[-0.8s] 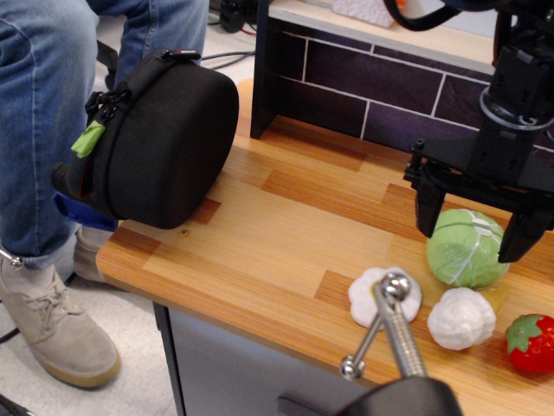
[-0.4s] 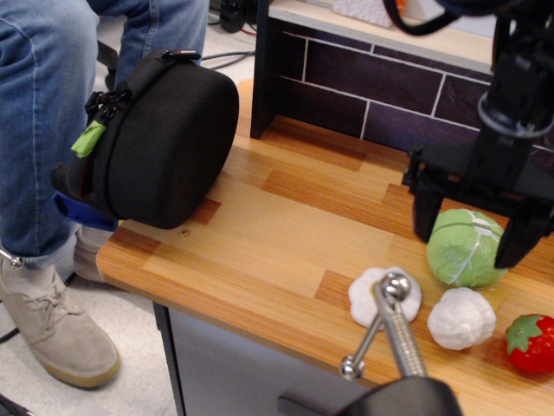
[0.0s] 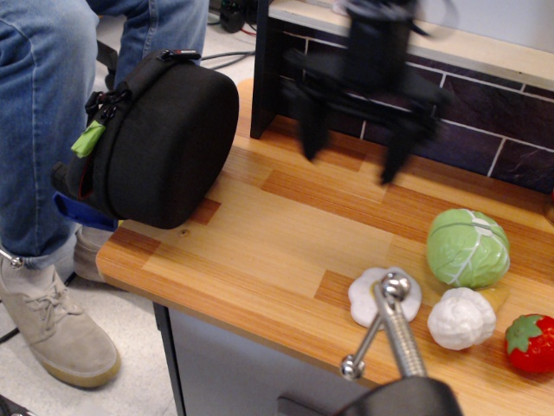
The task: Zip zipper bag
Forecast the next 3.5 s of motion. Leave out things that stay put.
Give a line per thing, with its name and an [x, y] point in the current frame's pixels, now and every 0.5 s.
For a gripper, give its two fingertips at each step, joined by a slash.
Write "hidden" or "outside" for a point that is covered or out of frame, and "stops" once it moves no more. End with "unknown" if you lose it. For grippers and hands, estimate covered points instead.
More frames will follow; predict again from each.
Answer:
black robot gripper: [310, 159]/[386, 183] [143, 89]/[208, 111] [56, 91]/[108, 118] [37, 122]/[82, 152] [57, 142]/[101, 175] [71, 152]/[101, 175] [73, 161]/[83, 169] [49, 216]/[59, 224]

